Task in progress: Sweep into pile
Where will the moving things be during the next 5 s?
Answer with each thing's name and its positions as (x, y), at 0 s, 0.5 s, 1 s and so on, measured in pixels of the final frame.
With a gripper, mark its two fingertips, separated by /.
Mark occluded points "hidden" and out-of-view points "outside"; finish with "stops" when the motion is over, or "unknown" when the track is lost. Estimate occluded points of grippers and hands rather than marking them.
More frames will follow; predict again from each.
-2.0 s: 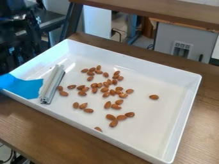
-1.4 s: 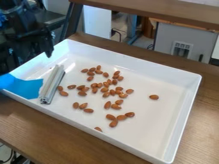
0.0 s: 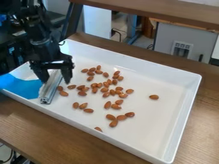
silver aluminium bar: (52, 84) (54, 85) (66, 87) (97, 90) (131, 92) (158, 92) (148, 74) (103, 39) (66, 42) (63, 58) (69, 69)
brown almonds: (102, 92) (102, 92) (105, 92) (116, 94) (131, 96) (144, 97) (147, 97) stops
black robot gripper: (45, 82)/(67, 83) (48, 83)/(62, 85) (59, 85)/(72, 86) (91, 88)/(104, 89) (124, 91)/(138, 91) (151, 91)/(165, 91) (141, 73)/(156, 73) (96, 37)/(111, 38) (58, 39)/(72, 42) (57, 55)/(69, 58) (64, 65)/(75, 69)

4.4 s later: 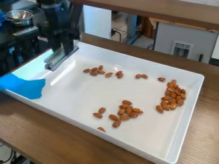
silver aluminium bar: (63, 55) (67, 68) (76, 72) (90, 76) (107, 79) (125, 82) (146, 87) (167, 92) (136, 73) (98, 74) (92, 86)
brown almonds: (146, 96) (146, 96) (146, 96) (148, 97) (150, 97) (153, 99) (158, 102) (162, 104) stops
black robot gripper: (55, 52)/(69, 55) (62, 64)/(73, 68) (71, 68)/(82, 72) (86, 72)/(97, 75) (102, 75)/(114, 79) (120, 79)/(132, 83) (139, 84)/(152, 88) (159, 89)/(173, 93) (130, 71)/(144, 74) (93, 72)/(107, 75) (86, 85)/(100, 87)

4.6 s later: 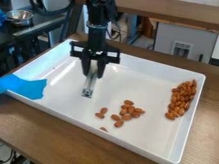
silver aluminium bar: (91, 78) (92, 88) (92, 99) (97, 106) (106, 111) (118, 113) (132, 107) (131, 99) (130, 92) (117, 108) (108, 118)
brown almonds: (163, 105) (163, 105) (163, 105) (164, 105) (165, 106) (168, 106) (172, 106) (174, 105) (177, 105) stops
black robot gripper: (86, 76)/(100, 78) (86, 87)/(100, 89) (86, 98)/(100, 100) (91, 105)/(105, 107) (99, 109)/(113, 110) (111, 110)/(125, 110) (126, 103)/(139, 103) (125, 97)/(139, 96) (124, 91)/(138, 89) (111, 108)/(125, 105) (103, 119)/(117, 115)

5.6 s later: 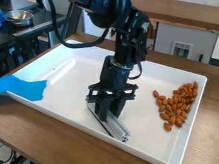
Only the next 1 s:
silver aluminium bar: (108, 120) (130, 108) (154, 83)
black robot gripper: (103, 121)/(116, 117) (125, 108)/(138, 104) (150, 85)/(161, 81)

